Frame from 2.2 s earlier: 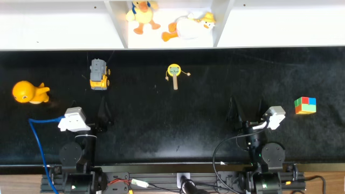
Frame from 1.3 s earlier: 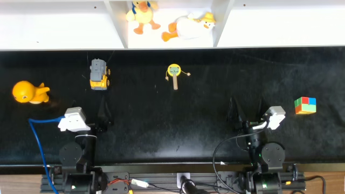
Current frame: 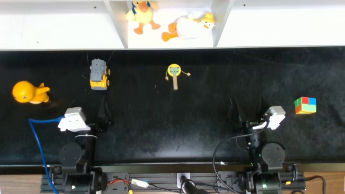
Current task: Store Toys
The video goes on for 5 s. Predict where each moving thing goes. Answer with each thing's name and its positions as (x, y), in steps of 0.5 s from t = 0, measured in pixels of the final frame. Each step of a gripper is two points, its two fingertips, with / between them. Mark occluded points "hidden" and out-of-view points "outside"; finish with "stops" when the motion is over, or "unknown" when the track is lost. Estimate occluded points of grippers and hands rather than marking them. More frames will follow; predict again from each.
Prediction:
orange dinosaur toy: (31, 93) (31, 93) (31, 93) (31, 93) (31, 93) (31, 93) (31, 93) (31, 93) (29, 86) (25, 71) (24, 54)
robot's left gripper: (76, 102)/(102, 98) (75, 96)/(103, 95) (45, 108)/(76, 96) outside/(31, 65) outside/(24, 75) (5, 105)/(32, 88) (9, 108)/(37, 94) (12, 101)/(39, 92) (19, 94)/(32, 90) (24, 91)/(30, 89) (18, 55)/(25, 54)

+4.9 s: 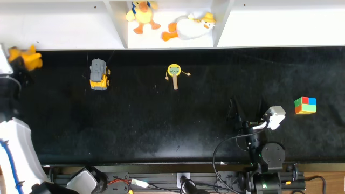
orange dinosaur toy: (21, 58) (31, 41) (36, 31) (40, 30) (43, 30) (40, 29) (35, 27) (35, 25) stops
robot's left gripper: (13, 61)/(20, 59) (27, 45)/(32, 43) (28, 32)/(33, 32) (35, 30)/(39, 30) (36, 30)/(40, 30) (28, 30)/(32, 30) (29, 28)/(32, 27) (31, 23)/(34, 23) (26, 24)/(41, 22) (19, 24)/(48, 21) (8, 32)/(41, 27)

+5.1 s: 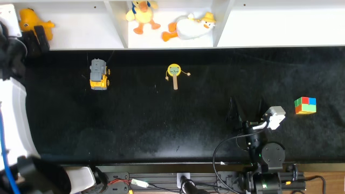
yellow and grey toy truck: (99, 74) (99, 74) (99, 74) (99, 74) (99, 74) (99, 74) (98, 72) (95, 59) (93, 39) (95, 32) (96, 28)
robot's left gripper: (7, 35)/(40, 30) (28, 64)/(61, 61) (79, 71)/(108, 72) (83, 72)/(110, 72) (86, 77)/(109, 74) (88, 73)/(107, 70) (92, 73)/(106, 71) (84, 54)/(100, 53) (83, 34)/(99, 34) (86, 27)/(102, 27) (84, 24)/(105, 24)

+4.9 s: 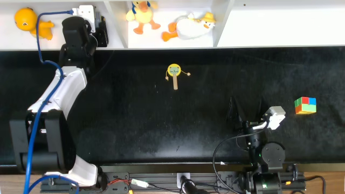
robot's left gripper: (87, 24)/(103, 24) (78, 26)/(106, 26) (64, 59)/(96, 58) (46, 103)/(83, 100) (52, 109)/(88, 107) (75, 98)/(103, 95) (78, 101)/(104, 98) stops
robot's right gripper: (233, 97)/(257, 97) (233, 97)/(257, 97) (233, 97)/(257, 97) (233, 97)/(257, 97) (233, 97)/(257, 97) (233, 97)/(257, 97) (233, 97)/(257, 97) (233, 97)/(257, 97) (233, 97)/(257, 97) (233, 97)/(257, 97) (221, 102)/(245, 95)

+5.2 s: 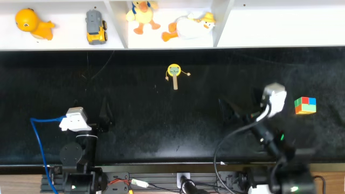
yellow rattle drum: (175, 74) (175, 74) (175, 74) hidden hidden hidden hidden hidden (266, 56) (259, 47) (251, 35)
robot's right gripper: (220, 97)/(246, 87) (197, 80)/(226, 70) (167, 90)/(193, 83) (157, 83)/(183, 79) (166, 85)/(183, 82) (176, 85)/(176, 85) (182, 94)/(182, 94) (220, 96)/(220, 96) (260, 76)/(260, 76) (253, 46)/(253, 46) (244, 37)/(244, 37)

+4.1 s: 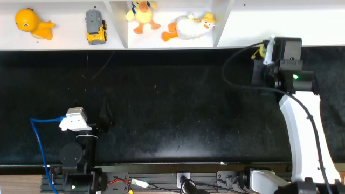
yellow rattle drum: (266, 56) (257, 44) (249, 33) (242, 23) (239, 24) stops
robot's right gripper: (262, 68)/(262, 68) (251, 42)/(251, 42) (243, 36)/(243, 36) (234, 34)/(252, 32) (243, 50)/(271, 56) (287, 79)/(305, 106) (313, 96)/(319, 126) (309, 96)/(315, 122) (304, 96)/(310, 120) (305, 101)/(309, 114) (306, 103)/(309, 113)

